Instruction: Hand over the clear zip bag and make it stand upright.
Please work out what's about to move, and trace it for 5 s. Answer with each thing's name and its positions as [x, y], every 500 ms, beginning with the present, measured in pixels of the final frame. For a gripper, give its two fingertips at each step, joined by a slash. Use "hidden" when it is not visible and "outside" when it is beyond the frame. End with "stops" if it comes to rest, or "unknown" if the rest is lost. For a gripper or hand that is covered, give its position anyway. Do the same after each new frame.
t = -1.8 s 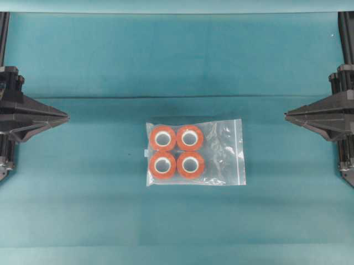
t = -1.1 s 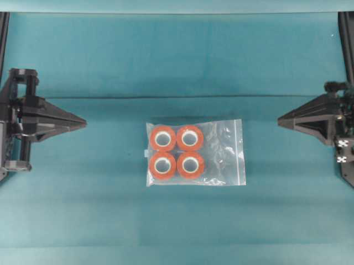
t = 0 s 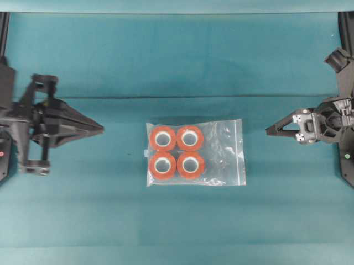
clear zip bag with four orange tape rolls: [195, 153] [195, 153] [195, 153] [195, 153] [195, 153] [195, 153] [195, 153] [194, 153] [190, 148] [189, 140] [191, 135]
robot's left gripper: [105, 128]/[105, 128] [115, 131]/[115, 134] [115, 116]/[113, 151] [114, 117]/[112, 151] [113, 116]/[112, 150] [112, 115]/[110, 149] [111, 115]/[110, 149] [111, 116]/[110, 150] [111, 116]/[110, 150] [111, 116]/[110, 150] [110, 112]/[109, 146]
robot's right gripper: [269, 131]/[270, 130] [265, 132]/[273, 132] [251, 143]/[271, 142] [235, 148]/[256, 149] [223, 148]/[244, 149] [212, 149]/[234, 150] [217, 150]/[230, 150] [222, 149]/[224, 150] [213, 140]/[214, 140] [204, 126]/[206, 126] [197, 118]/[199, 117]

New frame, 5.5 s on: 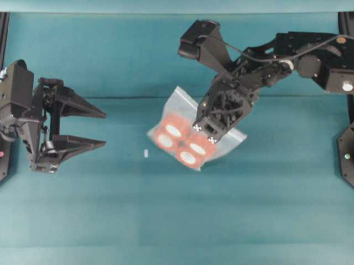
clear zip bag with four orange tape rolls: [194, 130] [203, 123] [201, 123] [196, 131] [195, 134] [189, 134] [187, 134] [187, 135] stops
robot's left gripper: [109, 112]/[108, 145] [110, 109]/[109, 142] [110, 109]/[109, 142] [110, 109]/[109, 142] [110, 107]/[110, 140] [106, 114]/[107, 145] [115, 113]/[117, 149] [132, 122]/[135, 156] [157, 124]/[162, 158] [172, 127]/[176, 160] [178, 127]/[183, 159]
robot's right gripper: [197, 122]/[198, 120] [197, 115]/[198, 113] [194, 117]/[195, 115] [191, 128]/[192, 126] [194, 128]/[194, 125] [184, 126]/[184, 124] [182, 129]/[181, 126] [182, 131]/[181, 128] stops

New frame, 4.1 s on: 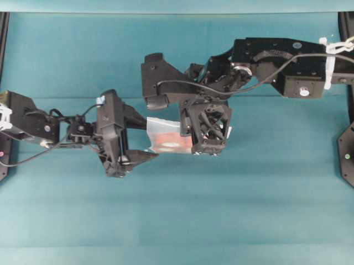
robot's left gripper: [160, 125]/[164, 158] [176, 127]/[180, 160] [178, 129]/[183, 158] [181, 139]/[182, 148] stops
robot's right gripper: [182, 133]/[182, 130] [182, 133]/[182, 130] [182, 133]/[182, 131] [184, 134]/[183, 132] [184, 135]/[184, 132] [183, 135]/[183, 130] [186, 147]/[186, 111] [193, 131]/[195, 93] [206, 125]/[208, 85] [230, 129]/[230, 89] [240, 128]/[240, 87]

